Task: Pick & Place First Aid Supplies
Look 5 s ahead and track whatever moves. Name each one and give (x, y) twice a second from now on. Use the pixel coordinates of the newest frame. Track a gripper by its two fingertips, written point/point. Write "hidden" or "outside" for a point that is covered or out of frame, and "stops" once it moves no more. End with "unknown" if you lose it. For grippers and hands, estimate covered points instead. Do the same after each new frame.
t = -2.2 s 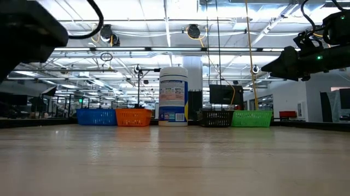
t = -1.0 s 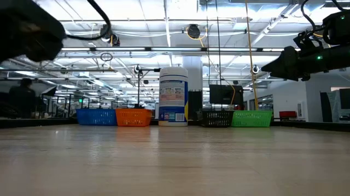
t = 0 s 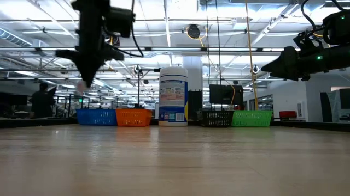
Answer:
small white packet: (81, 87) (121, 99) hidden hidden hidden hidden hidden hidden hidden hidden hidden
robot's left gripper: (88, 87)/(88, 87) (132, 99)/(132, 99) (135, 104)/(136, 104) (132, 101)/(143, 100) (119, 103)/(137, 100) (94, 110)/(115, 104) outside outside outside outside outside

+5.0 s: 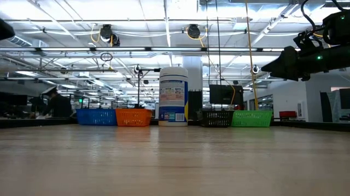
thin adhesive bandage: (7, 68) (51, 77) (97, 94) (120, 93) hidden hidden hidden hidden hidden hidden hidden
robot's left gripper: outside (52, 76)/(52, 76) (96, 92)/(96, 92) (120, 92)/(120, 92) (132, 103)/(133, 103) (122, 94)/(138, 92) (102, 77)/(113, 76) (85, 76)/(95, 72) (79, 79)/(90, 74) (78, 69)/(88, 67) (78, 70)/(88, 68)

